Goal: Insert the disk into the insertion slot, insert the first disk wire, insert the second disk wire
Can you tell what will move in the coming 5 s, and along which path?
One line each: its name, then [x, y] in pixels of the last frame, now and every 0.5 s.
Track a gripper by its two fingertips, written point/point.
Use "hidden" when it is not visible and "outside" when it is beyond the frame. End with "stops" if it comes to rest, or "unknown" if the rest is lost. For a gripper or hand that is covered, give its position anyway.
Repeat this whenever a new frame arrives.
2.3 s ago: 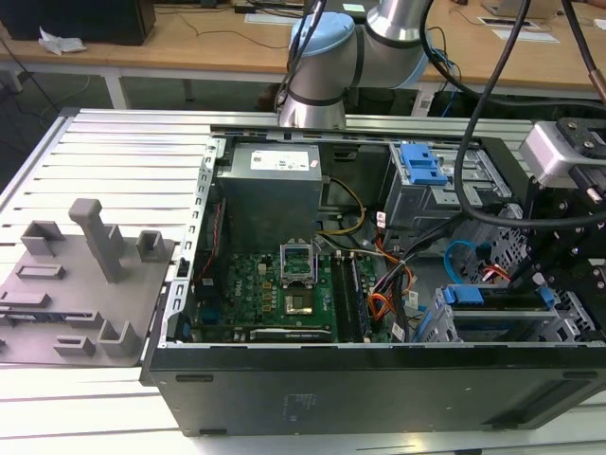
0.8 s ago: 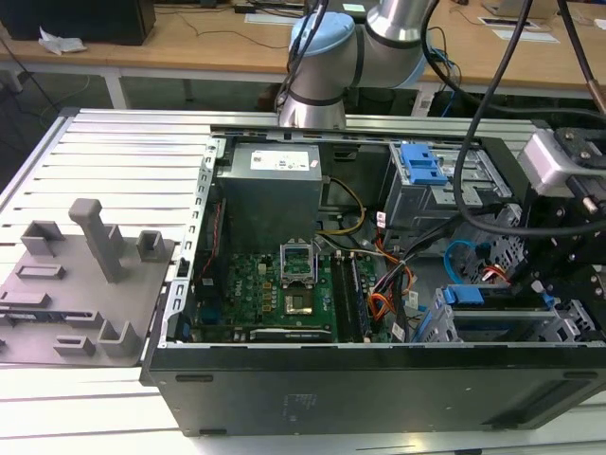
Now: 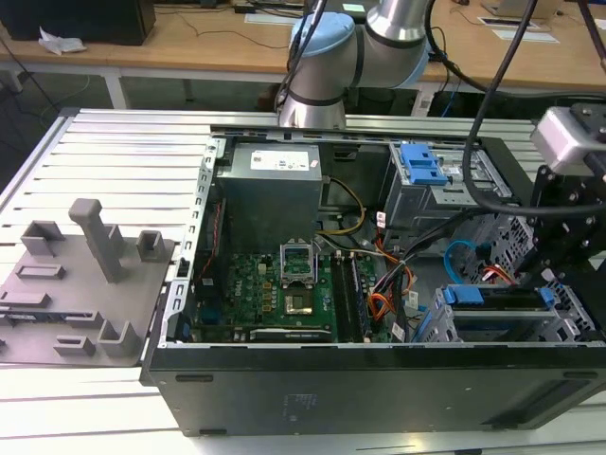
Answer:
gripper: [526, 264]/[532, 275] [539, 248]/[545, 260] [540, 247]/[546, 259] [541, 250]/[545, 256] [543, 252]/[543, 253] [539, 257]/[539, 258] [521, 261]/[522, 261] [512, 261]/[512, 262] [506, 262]/[506, 262] [501, 264]/[502, 265] [500, 265]/[500, 266]

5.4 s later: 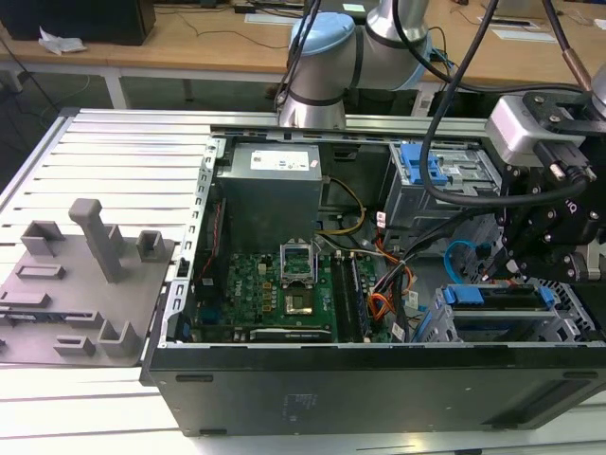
gripper: [500, 265]/[500, 266] [502, 263]/[502, 264] [508, 254]/[509, 254] [515, 244]/[515, 245] [515, 244]/[515, 245] [514, 243]/[516, 246] [511, 236]/[520, 253] [505, 234]/[515, 251] [493, 225]/[503, 241] [483, 226]/[493, 241] [476, 229]/[486, 244]

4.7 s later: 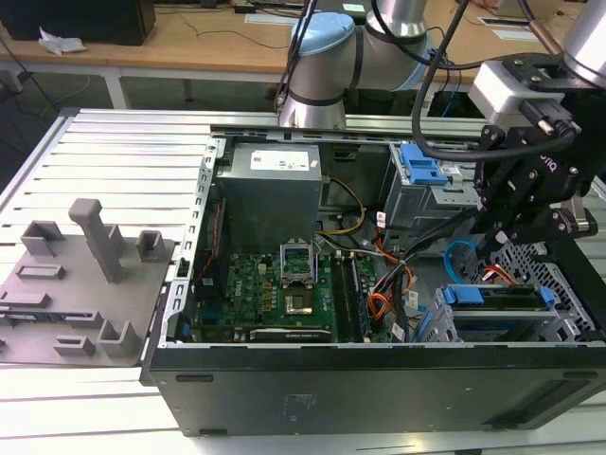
gripper: [480, 227]/[490, 242] [476, 232]/[486, 246] [476, 239]/[486, 253] [478, 243]/[483, 250] [479, 244]/[482, 249] [479, 244]/[482, 248] [478, 242]/[481, 247] [479, 243]/[482, 248] [481, 248]/[484, 253] [485, 255]/[488, 260] [490, 264]/[493, 270]

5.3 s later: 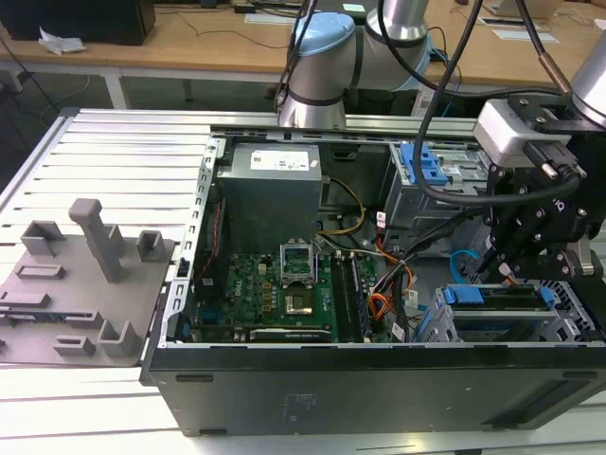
blue SATA data cable: [465, 264] [470, 263] [474, 262] [480, 261] [486, 261] [493, 260] [498, 260] [500, 261] [500, 261] [499, 262] [494, 261]
gripper: [490, 265]/[493, 270] [490, 265]/[493, 270] [494, 264]/[496, 270] [512, 264]/[515, 269] [524, 263]/[527, 269] [531, 263]/[534, 269] [537, 264]/[540, 269] [540, 266]/[543, 271] stops

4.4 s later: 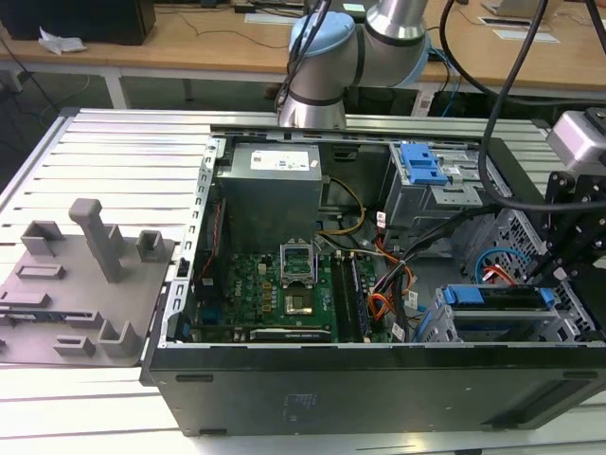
blue SATA data cable: [500, 262] [495, 261] [490, 261] [485, 261] [480, 261] [472, 263] [472, 264] [470, 265] [468, 265] [469, 265] [477, 264]
gripper: [540, 268]/[543, 273] [540, 268]/[543, 273] [541, 267]/[544, 272] [533, 265]/[536, 270] [512, 263]/[515, 269] [504, 267]/[507, 272] [503, 271]/[505, 276] [499, 272]/[501, 277] [491, 272]/[493, 278] [495, 273]/[497, 278] [504, 273]/[507, 278]

